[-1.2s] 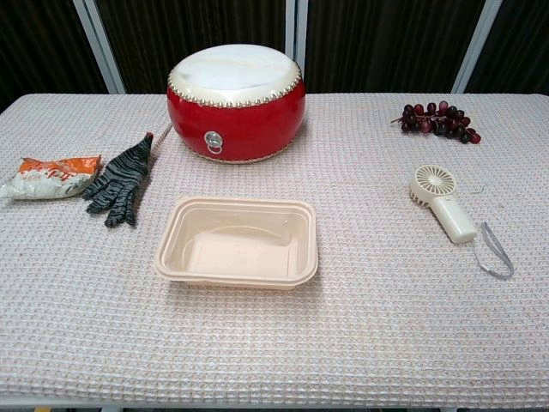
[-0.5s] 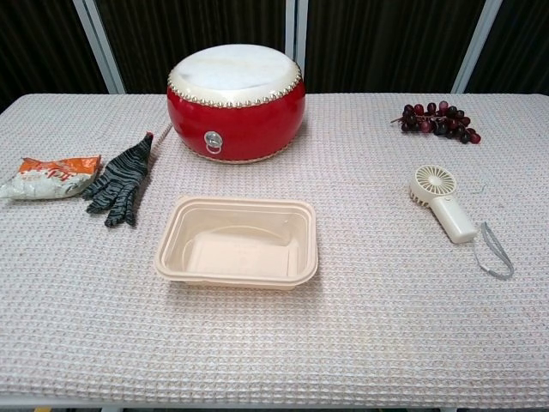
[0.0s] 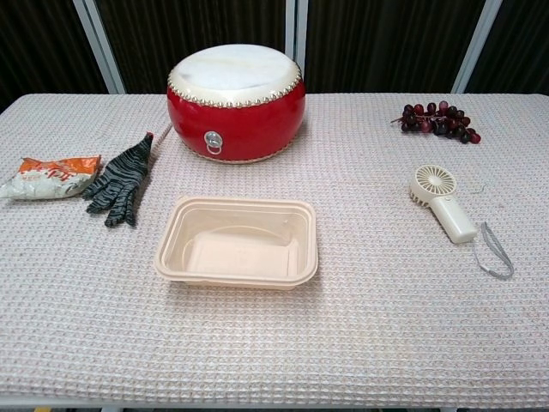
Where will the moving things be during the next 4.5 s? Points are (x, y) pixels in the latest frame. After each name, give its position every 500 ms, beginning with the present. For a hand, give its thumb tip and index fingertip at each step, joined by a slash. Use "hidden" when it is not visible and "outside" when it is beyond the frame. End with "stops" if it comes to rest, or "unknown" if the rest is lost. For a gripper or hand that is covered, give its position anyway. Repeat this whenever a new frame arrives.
right robot hand: outside outside outside (541, 212)/(512, 174) (518, 221)/(472, 185) (495, 230)/(450, 195) (490, 235)/(447, 197) (493, 223)/(450, 184) outside outside

